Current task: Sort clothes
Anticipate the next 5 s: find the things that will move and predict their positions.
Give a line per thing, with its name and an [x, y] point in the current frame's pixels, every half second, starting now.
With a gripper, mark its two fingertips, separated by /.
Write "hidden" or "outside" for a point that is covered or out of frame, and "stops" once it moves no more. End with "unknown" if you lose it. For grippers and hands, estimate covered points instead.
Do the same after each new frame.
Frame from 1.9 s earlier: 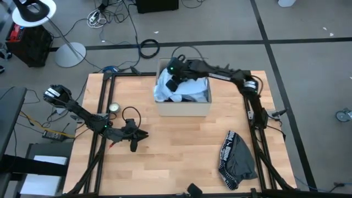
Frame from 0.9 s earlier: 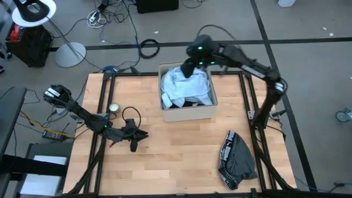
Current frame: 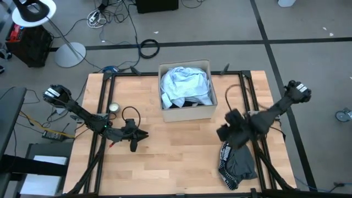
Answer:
dark gray boxer briefs: [237, 161] [237, 161] [227, 148] [218, 135] [209, 118] [198, 88] [185, 79] [181, 89] [180, 93] stops
robot's right gripper: [221, 125]/[227, 121] [234, 142]/[240, 140] [234, 148]/[234, 148] [229, 131]/[229, 131] [217, 103]/[217, 103] [195, 58]/[195, 58] [182, 59]/[182, 59] [181, 84]/[183, 82] [174, 94]/[180, 90] [176, 86]/[182, 81] [199, 90]/[204, 83]

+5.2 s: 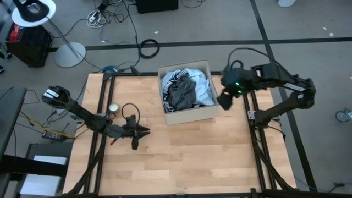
robot's left gripper: [150, 131]/[150, 134] [154, 122]/[154, 125] [147, 113]/[147, 116] [139, 111]/[139, 114] stops
robot's right gripper: [215, 99]/[221, 92] [224, 120]/[227, 111] [228, 127]/[229, 118] [223, 130]/[221, 122] [223, 125]/[221, 116] [220, 118]/[219, 110] [220, 117]/[219, 108] [220, 117]/[219, 109] [219, 117]/[219, 108] [216, 116]/[218, 108] [215, 115]/[217, 107]

